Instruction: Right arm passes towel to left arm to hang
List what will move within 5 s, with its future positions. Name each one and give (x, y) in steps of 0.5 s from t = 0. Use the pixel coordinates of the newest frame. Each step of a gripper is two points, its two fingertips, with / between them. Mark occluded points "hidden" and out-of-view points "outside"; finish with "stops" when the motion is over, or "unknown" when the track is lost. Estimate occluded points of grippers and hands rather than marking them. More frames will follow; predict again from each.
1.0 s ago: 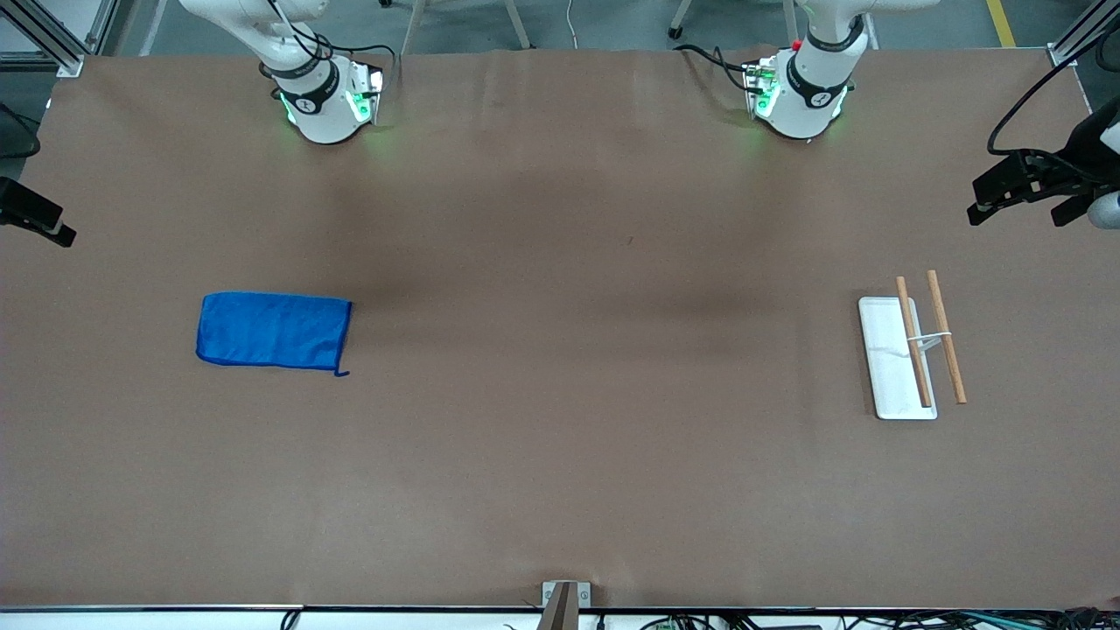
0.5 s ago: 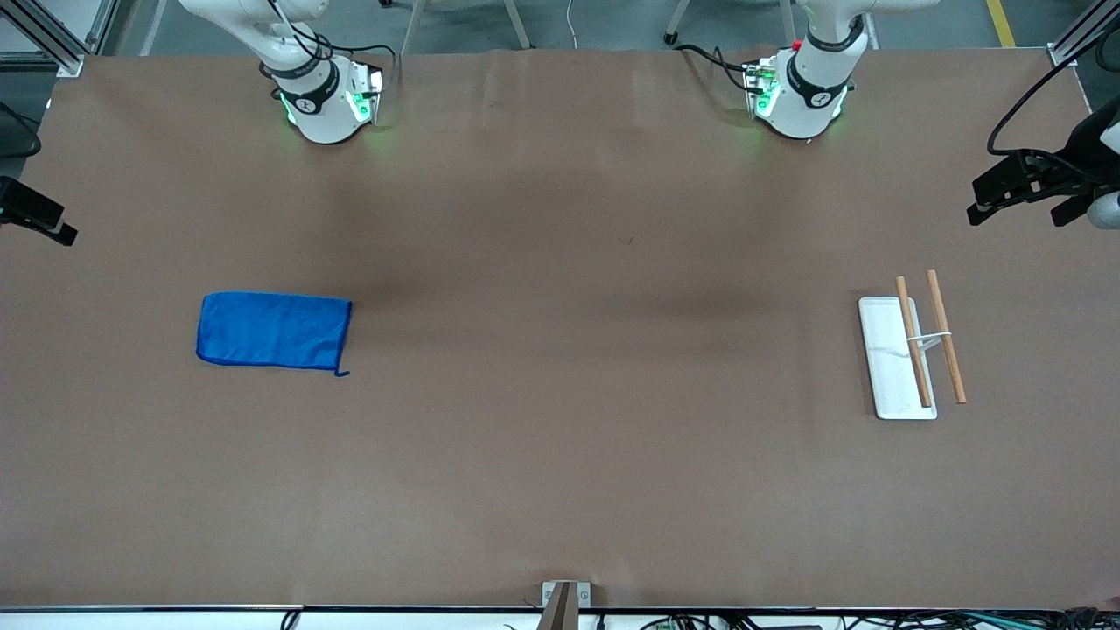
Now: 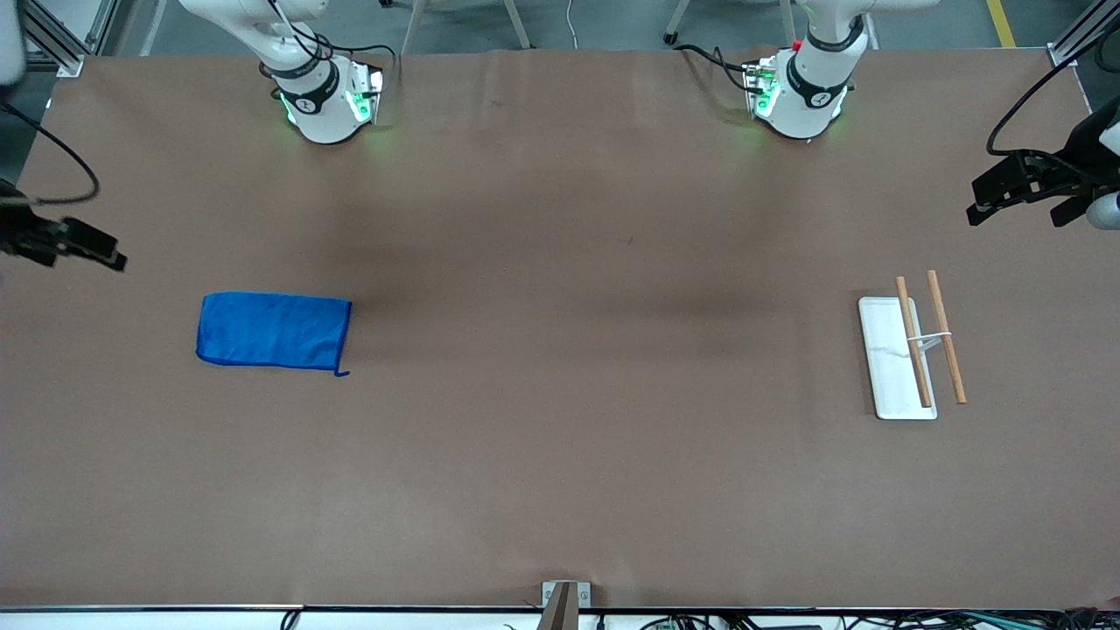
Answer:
blue towel: (273, 331) (273, 331) (273, 331) (273, 331) (275, 330) (297, 325) (377, 309) (457, 294) (546, 272) (660, 223) (701, 182)
robot's left gripper: (973, 219)/(1049, 220) (971, 219)/(1047, 220) (970, 219)/(1046, 220) (968, 219)/(1044, 220) (968, 219)/(1044, 220) (968, 219)/(1044, 221) (963, 223)/(1038, 225) (906, 217)/(969, 227) (820, 204)/(871, 223) (747, 203)/(777, 228) (742, 218)/(746, 237)
robot's right gripper: (58, 263)/(122, 267) (170, 311)/(221, 311) (218, 337)/(263, 334) (228, 339)/(271, 336) (241, 336)/(264, 334) (243, 334)/(246, 333) (241, 340)/(244, 340) (378, 318)/(381, 318) (536, 276)/(539, 276) (648, 232)/(650, 232) (690, 193)/(692, 194)

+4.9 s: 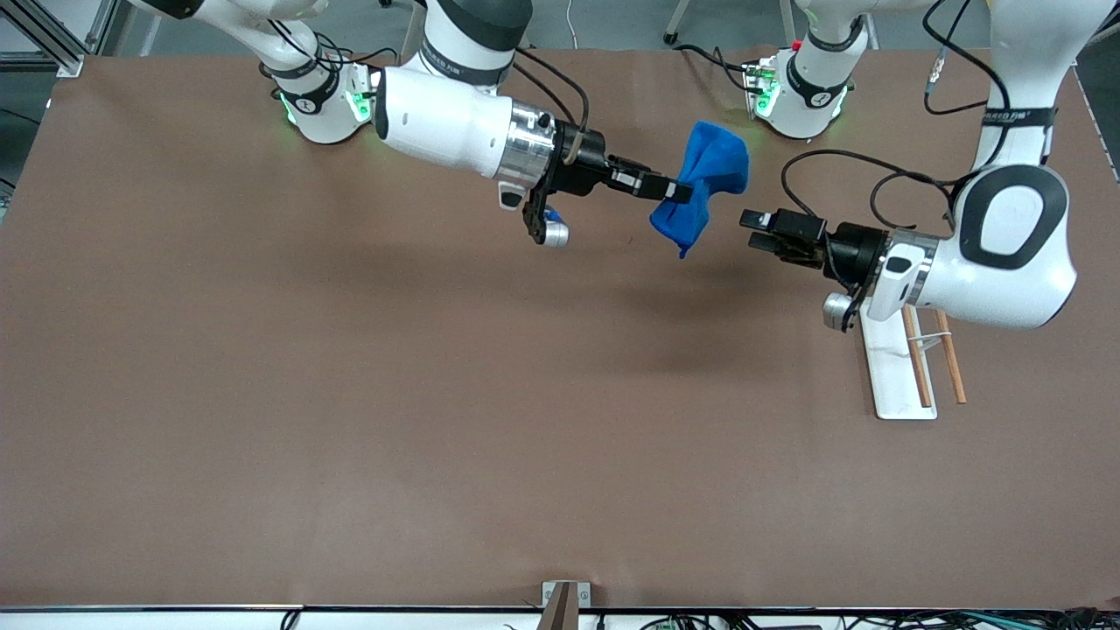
blue towel: (700, 184) (709, 174) (704, 188) (700, 195) (698, 204) (741, 249) (788, 298) (843, 337) (923, 339) (953, 336) (938, 337)
robot's left gripper: (742, 217)/(749, 237) (750, 209)/(735, 223) (728, 186)/(704, 196) (713, 201)/(707, 204) (716, 216)/(715, 217) (736, 232)/(736, 234) (806, 275)/(807, 276) (862, 317)/(864, 318) (977, 324)/(980, 324) (1042, 307)/(1045, 307) (1022, 321)/(1054, 322)
robot's right gripper: (688, 195)/(690, 196) (697, 186)/(698, 187) (694, 196)/(696, 197) (694, 200)/(695, 201) (690, 203)/(693, 204) (583, 236)/(617, 239) (344, 315)/(397, 327) (163, 328)/(226, 339) (25, 230)/(97, 242) (12, 219)/(86, 228) (12, 221)/(86, 229)

